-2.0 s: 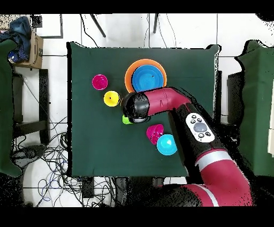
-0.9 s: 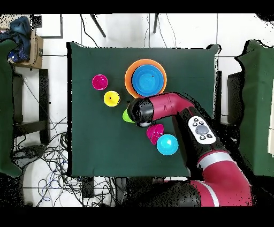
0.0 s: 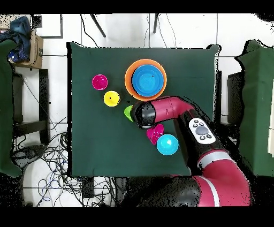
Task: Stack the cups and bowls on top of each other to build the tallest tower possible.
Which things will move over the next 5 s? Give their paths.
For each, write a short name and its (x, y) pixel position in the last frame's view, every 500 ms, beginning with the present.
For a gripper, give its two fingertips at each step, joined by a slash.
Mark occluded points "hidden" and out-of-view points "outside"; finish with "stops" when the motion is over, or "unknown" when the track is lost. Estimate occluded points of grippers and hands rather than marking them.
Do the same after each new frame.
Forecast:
green cup: (134, 113) (137, 125) (132, 123) (136, 116) (140, 111) (138, 102) (143, 89) (149, 78) (153, 72) (153, 66) (151, 62)
gripper: (139, 116)/(146, 114) (137, 120)/(144, 118) (138, 118)/(139, 118) (143, 114)/(143, 114) (148, 110)/(148, 110) (147, 102)/(147, 102) (153, 90)/(153, 90) (159, 79)/(159, 79) (163, 73)/(163, 73) (164, 67)/(164, 67) (161, 62)/(161, 62)

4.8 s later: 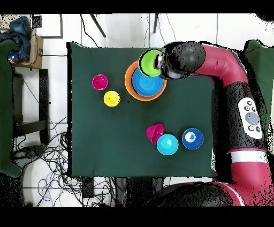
green cup: (152, 63) (149, 60) (151, 69) (148, 80) (147, 82) stops
gripper: (162, 64)/(162, 64) (159, 61)/(159, 61) (156, 59)/(160, 60) (154, 58)/(163, 60) (154, 58)/(163, 60) (157, 69)/(166, 71) (152, 91)/(162, 92) (146, 104)/(156, 104) (148, 108)/(157, 107) (148, 110)/(157, 109) (148, 113)/(156, 111)

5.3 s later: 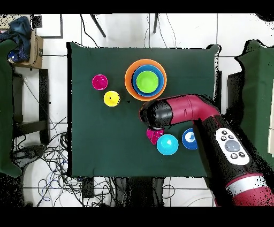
gripper: (147, 114)/(156, 112) (144, 117)/(152, 115) (144, 119)/(151, 116) (151, 116)/(160, 114) (154, 114)/(163, 113) (152, 119)/(161, 118) (149, 127)/(157, 125) (147, 132)/(155, 128) (147, 136)/(155, 132) (144, 134)/(152, 130) (142, 132)/(150, 128)

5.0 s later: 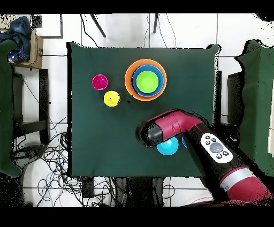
gripper: (142, 131)/(150, 128) (143, 128)/(147, 126) (146, 125)/(146, 125) (147, 121)/(147, 121) (150, 112)/(150, 112) (153, 102)/(153, 102) (155, 95)/(155, 95) (159, 88)/(159, 88) (164, 78)/(164, 78) (164, 69)/(164, 69) (152, 64)/(152, 64)

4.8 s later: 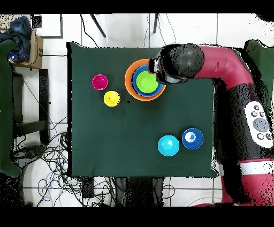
large magenta cup: hidden (155, 70) (155, 74) (155, 78) (156, 81) (156, 82) (155, 83) (154, 83) (154, 86) hidden hidden
gripper: (160, 66)/(160, 66) (145, 64)/(145, 64) (143, 67)/(143, 67) (146, 74)/(146, 74) (147, 78)/(147, 78) (146, 80)/(146, 80) (142, 80)/(142, 80) (142, 80)/(142, 80) (143, 83)/(143, 83) (136, 86)/(145, 85) (136, 86)/(145, 85)

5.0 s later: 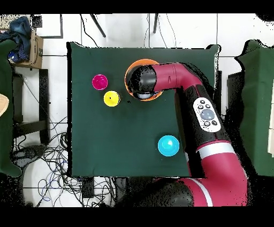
gripper: (136, 86)/(145, 85) (140, 90)/(149, 89) (166, 93)/(176, 94) (177, 103)/(187, 104) (159, 100)/(169, 100) (134, 94)/(143, 92) (117, 89)/(127, 87) (120, 92)/(128, 89) (126, 98)/(134, 95) (126, 98)/(134, 96) (125, 88)/(134, 87)

